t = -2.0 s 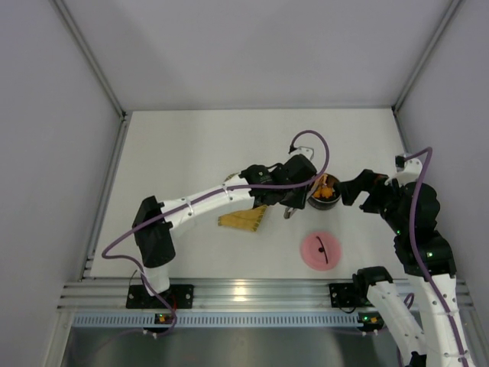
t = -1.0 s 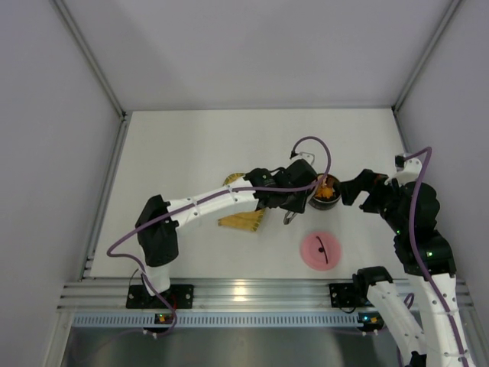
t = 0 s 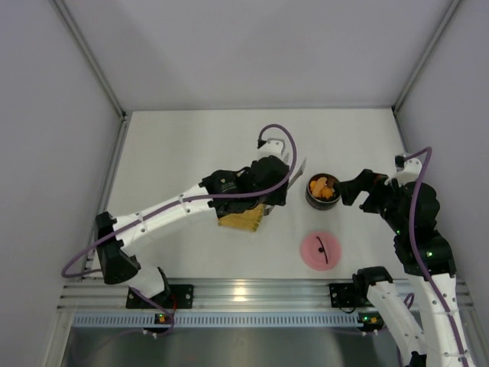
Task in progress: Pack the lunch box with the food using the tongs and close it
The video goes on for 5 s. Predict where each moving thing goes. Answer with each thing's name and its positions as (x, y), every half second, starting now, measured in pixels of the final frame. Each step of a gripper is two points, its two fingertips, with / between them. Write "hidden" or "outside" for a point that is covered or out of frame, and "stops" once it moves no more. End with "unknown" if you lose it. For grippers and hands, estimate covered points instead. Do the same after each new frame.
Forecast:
metal tongs: (282, 186) (230, 213) (229, 215) (233, 216) (236, 216) (240, 217) (238, 218) (238, 223) (241, 215) (259, 201) (301, 201)
round orange food piece: hidden hidden hidden hidden hidden hidden hidden hidden hidden (268, 184) (315, 185)
robot's left gripper: (270, 190)/(285, 192) (219, 216)/(234, 217) (216, 218)/(232, 220) (220, 220)/(235, 222) (222, 220)/(237, 222) (229, 221)/(244, 224) (226, 222)/(240, 223) (232, 226)/(244, 227) (235, 221)/(245, 222) (252, 204)/(262, 205) (294, 200)/(304, 203)

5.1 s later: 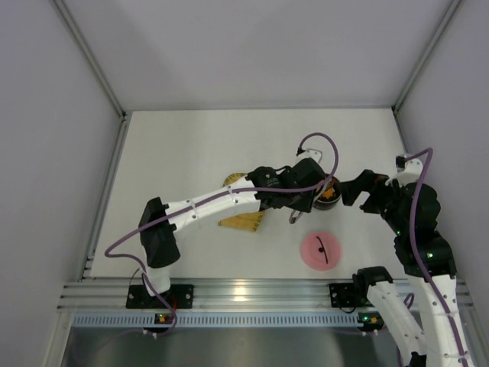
metal tongs: (310, 201) (313, 204) (313, 203) (313, 202) (314, 200) (258, 182) (187, 169) (193, 188) stops
robot's left gripper: (299, 201)/(309, 204) (302, 205)/(312, 208) (301, 204)/(313, 208) (300, 204)/(314, 208) (303, 201)/(317, 207) (252, 174)/(268, 175) (180, 186)/(194, 178) (183, 195)/(200, 185) (185, 190)/(203, 178) (198, 172)/(219, 164) (203, 177)/(223, 170)
robot's right gripper: (341, 183)/(368, 187) (341, 183)/(368, 187) (341, 183)/(368, 187) (341, 183)/(368, 187) (341, 183)/(368, 187) (341, 183)/(368, 187) (339, 182)/(366, 185) (338, 182)/(365, 186) (337, 184)/(364, 188) (328, 198)/(354, 203) (318, 232)/(334, 232)

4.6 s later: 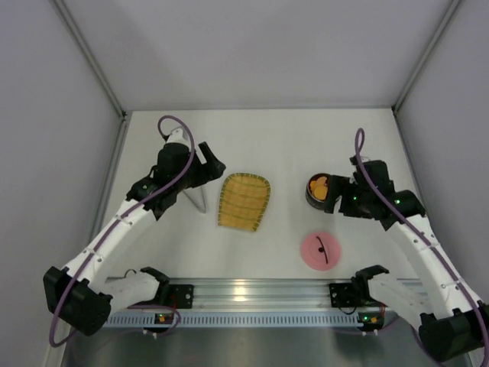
round pink lid: (320, 251) (321, 251) (322, 252) (324, 248) (327, 200) (327, 180) (325, 179) (325, 183) (326, 187) stops
robot's left gripper: (202, 174)/(223, 166) (203, 180)/(224, 173) stops
robot's right gripper: (323, 207)/(348, 210) (320, 235)/(335, 236) (322, 243)/(333, 245) (327, 247)/(328, 247) (333, 191)/(333, 191) (331, 176)/(332, 176) (327, 175)/(328, 175) (331, 179)/(331, 179) stops

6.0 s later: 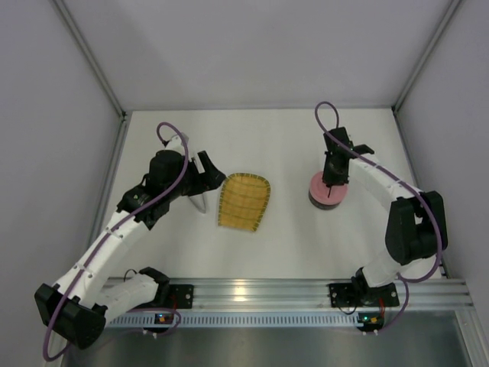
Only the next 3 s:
robot's left gripper: (202, 182)/(224, 176) (202, 182)/(224, 176) (202, 182)/(224, 177) (202, 182)/(224, 177) (202, 182)/(224, 177) (202, 181)/(224, 176) (197, 163)/(223, 158)
robot's right gripper: (328, 183)/(332, 184) (326, 180)/(335, 181) (344, 172)/(347, 172) (338, 190)/(340, 191) (338, 189)/(339, 190) (342, 166)/(356, 170) (347, 150)/(377, 157)

